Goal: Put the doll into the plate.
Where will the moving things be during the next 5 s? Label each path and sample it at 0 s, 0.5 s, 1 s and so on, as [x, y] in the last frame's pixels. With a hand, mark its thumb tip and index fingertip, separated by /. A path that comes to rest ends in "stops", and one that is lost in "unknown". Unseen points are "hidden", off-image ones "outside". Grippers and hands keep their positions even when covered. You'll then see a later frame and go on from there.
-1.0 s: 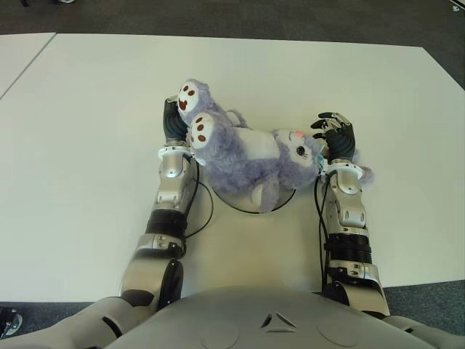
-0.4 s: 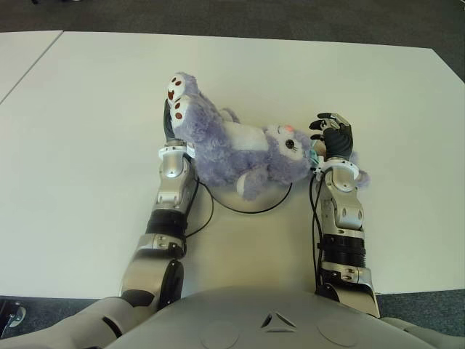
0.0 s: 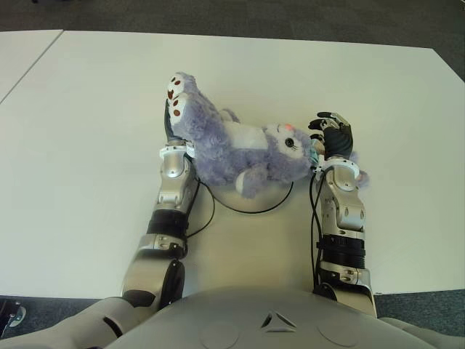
purple plush rabbit doll: [243, 145] [243, 145] [243, 145] [243, 145] [243, 145] [241, 144] [239, 145] [238, 152] [237, 152] [233, 151] [230, 149]
left robot hand: [198, 114]/[199, 98] [198, 114]/[199, 98] [198, 114]/[199, 98] [199, 114]/[200, 98] [200, 114]/[200, 98] [199, 113]/[200, 97] [197, 112]/[198, 96] [193, 111]/[195, 95] [187, 110]/[189, 94] [177, 107]/[178, 91] [167, 104]/[168, 88]
right robot hand: [310, 137]/[308, 127] [310, 137]/[307, 129] [312, 140]/[307, 132] [311, 138]/[307, 129] [311, 136]/[307, 126] [310, 133]/[306, 122] [309, 133]/[304, 122] [308, 140]/[302, 130] [307, 140]/[299, 132] [310, 140]/[304, 130] [313, 139]/[308, 128]

